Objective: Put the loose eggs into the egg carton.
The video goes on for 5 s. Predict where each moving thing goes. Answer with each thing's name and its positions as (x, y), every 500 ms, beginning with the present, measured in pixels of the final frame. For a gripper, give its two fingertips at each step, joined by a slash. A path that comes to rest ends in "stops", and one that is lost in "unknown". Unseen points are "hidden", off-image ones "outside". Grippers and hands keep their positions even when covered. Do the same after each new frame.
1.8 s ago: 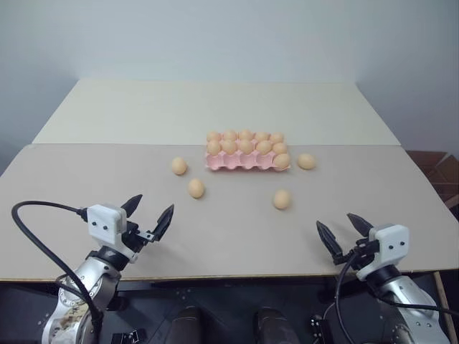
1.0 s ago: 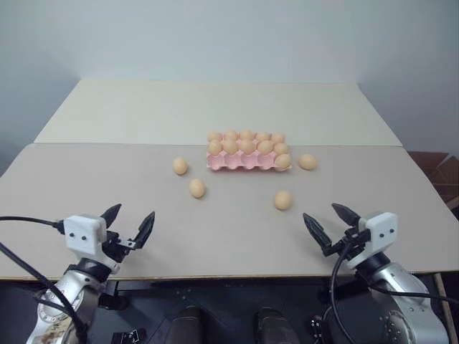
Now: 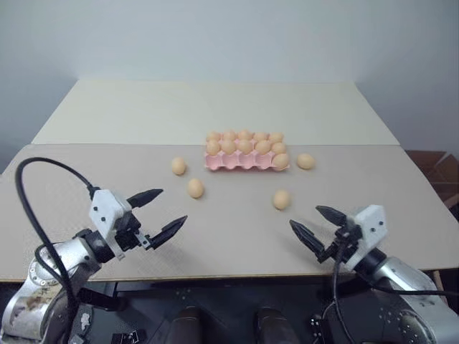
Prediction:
brown egg: (282, 200) (282, 200) (282, 200) (281, 196) (266, 156) stops
left gripper: (163, 190)/(187, 216) (179, 197)/(197, 226) (182, 196)/(199, 226) (181, 193)/(199, 221) (188, 181)/(209, 204) (193, 180)/(215, 204) (195, 179)/(217, 204) (202, 178)/(222, 204) (220, 173)/(240, 202) (236, 167)/(255, 197) (235, 169)/(255, 199)
right gripper: (290, 220)/(316, 207) (275, 198)/(303, 191) (271, 204)/(297, 196) (273, 197)/(290, 193) (260, 161)/(275, 154) (256, 158)/(272, 153) (258, 157)/(282, 148) (269, 191)/(297, 180) (279, 189)/(309, 178) (296, 161)/(321, 151) (299, 162)/(321, 150)

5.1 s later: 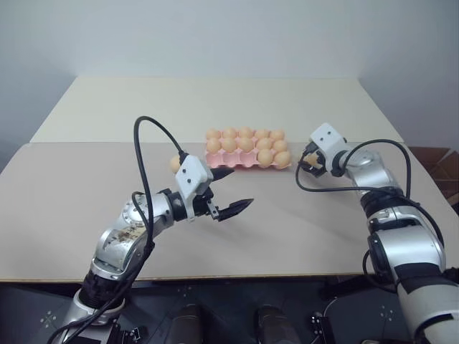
brown egg: (310, 159) (305, 158) (306, 146) (298, 131) (263, 143) (242, 152) (244, 155) (245, 156) stops
left gripper: (235, 170)/(254, 199) (229, 168)/(248, 197) (222, 170)/(242, 198) (205, 171)/(227, 196) (189, 172)/(213, 194) (180, 172)/(205, 193) (180, 172)/(205, 193) (170, 177)/(197, 195) (162, 188)/(193, 199) (174, 182)/(206, 185) (180, 182)/(211, 184)
right gripper: (299, 163)/(321, 151) (297, 165)/(313, 153) (300, 153)/(315, 141) (295, 139)/(309, 129) (258, 150)/(273, 141) (236, 157)/(251, 150) (235, 155)/(257, 147) (238, 178)/(263, 165) (249, 218)/(270, 198) (248, 223)/(269, 201) (247, 221)/(268, 197)

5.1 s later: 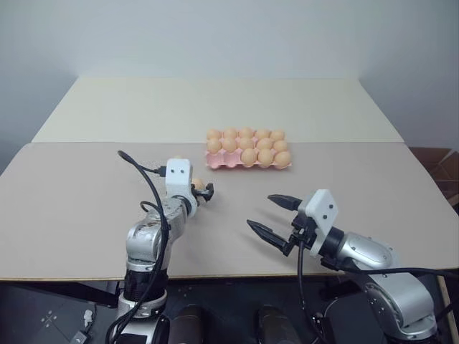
brown egg: (196, 187) (201, 177) (225, 148) (232, 152) stops
brown egg: (179, 164) (179, 164) (179, 164) (179, 164) (179, 164) (179, 164) (179, 164) (179, 164) (180, 164) (181, 163) (188, 158)
left gripper: (181, 183)/(212, 184) (192, 174)/(209, 176) (218, 145)/(235, 149) (223, 148)/(240, 154) (217, 145)/(245, 155) (205, 138)/(235, 142) (185, 148)/(214, 152) (165, 158)/(193, 161) (167, 157)/(196, 157) (169, 160)/(196, 161) (179, 155)/(196, 157)
right gripper: (247, 220)/(268, 196) (245, 216)/(266, 192) (243, 199)/(268, 180) (242, 197)/(268, 179) (243, 199)/(268, 181) (243, 202)/(268, 183) (236, 202)/(261, 182) (230, 201)/(254, 182) (225, 204)/(249, 183) (225, 204)/(248, 183) (229, 201)/(252, 181)

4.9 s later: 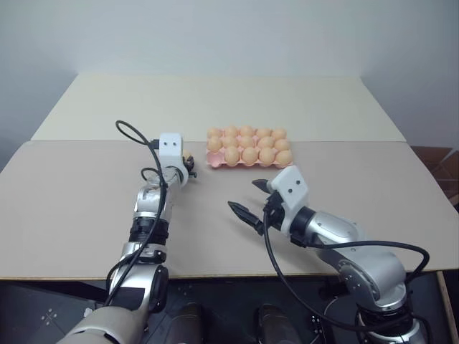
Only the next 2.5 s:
brown egg: (184, 160) (203, 152) (215, 150) (215, 155) stops
left gripper: (176, 156)/(192, 158) (194, 151)/(210, 154) (206, 149)/(223, 154) (201, 150)/(227, 158) (171, 150)/(203, 156) (140, 186)/(174, 188)
right gripper: (228, 201)/(252, 181) (230, 199)/(255, 180) (232, 196)/(257, 179) (233, 195)/(258, 177) (243, 198)/(269, 183) (288, 199)/(319, 194)

